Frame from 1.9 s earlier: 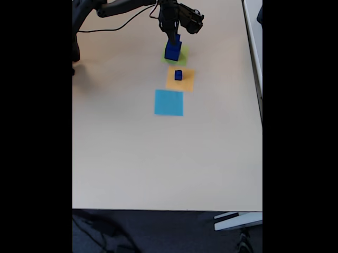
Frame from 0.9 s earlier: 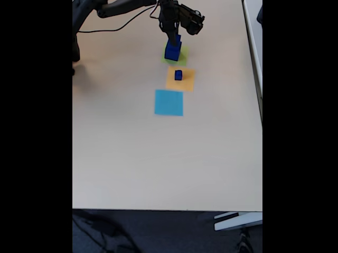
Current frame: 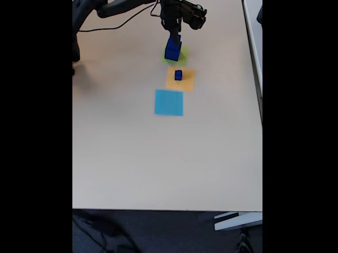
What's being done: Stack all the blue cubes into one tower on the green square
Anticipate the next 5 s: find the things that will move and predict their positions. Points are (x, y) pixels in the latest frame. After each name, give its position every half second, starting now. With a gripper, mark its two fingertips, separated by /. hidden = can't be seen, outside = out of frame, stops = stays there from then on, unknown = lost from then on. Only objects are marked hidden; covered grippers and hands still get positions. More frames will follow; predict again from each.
gripper: (181, 33)/(179, 44) (185, 38)/(185, 51) (194, 51)/(196, 63) (184, 65)/(186, 76) (184, 65)/(186, 76) (184, 66)/(185, 76) (185, 64)/(186, 75) (183, 65)/(185, 76) (183, 68)/(184, 77) (182, 69)/(183, 76) (182, 70)/(182, 74)

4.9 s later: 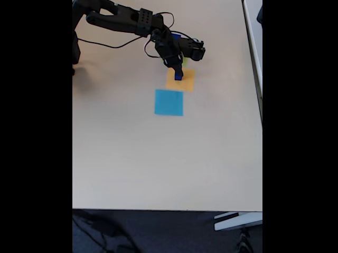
tiny blue cube: hidden hidden (179, 73) (180, 71) (181, 69) hidden hidden hidden hidden (166, 100) (166, 100)
gripper: (182, 69)/(183, 74) (181, 70)/(182, 73) (181, 70)/(181, 71) (181, 70)/(181, 71) (182, 71)/(182, 72) (176, 87)/(177, 88) (172, 94)/(172, 95) (171, 97)/(171, 98) (172, 98)/(173, 101) (184, 84)/(185, 91) (184, 70)/(184, 77)

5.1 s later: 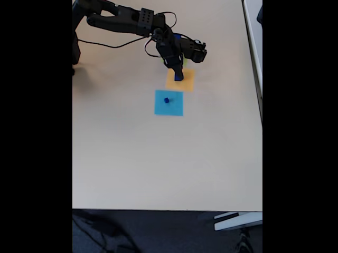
small blue cube: (178, 76) (178, 76) (178, 76) (178, 74) (180, 67) (179, 48) (178, 35) stops
gripper: (183, 70)/(183, 77) (181, 69)/(182, 77) (181, 71)/(182, 78) (180, 71)/(181, 75) (180, 68)/(180, 71) (186, 45)/(185, 49) (180, 33)/(179, 37) stops

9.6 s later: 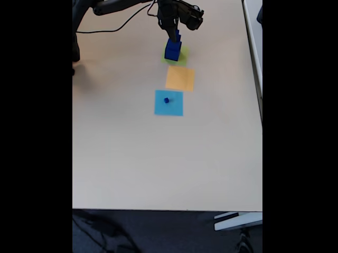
gripper: (177, 34)/(176, 41) (177, 34)/(176, 43) (177, 19)/(175, 30) (182, 46)/(183, 56) (181, 70)/(178, 84) (182, 82)/(175, 96) (181, 86)/(171, 100) (174, 91)/(164, 103) (171, 95)/(160, 106) (173, 99)/(163, 109) (170, 99)/(162, 107)

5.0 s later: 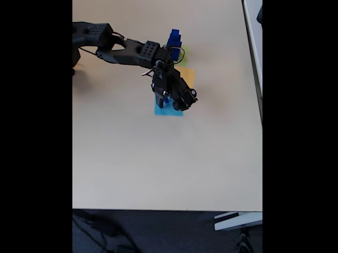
tiny blue cube: (166, 100) (167, 100) (173, 95) (178, 91) hidden hidden hidden hidden hidden hidden hidden
gripper: (170, 99)/(162, 107) (170, 99)/(167, 101) (171, 97)/(170, 98) (183, 78)/(183, 79) (185, 40)/(185, 42) (183, 29)/(183, 30) (181, 27)/(181, 28) stops

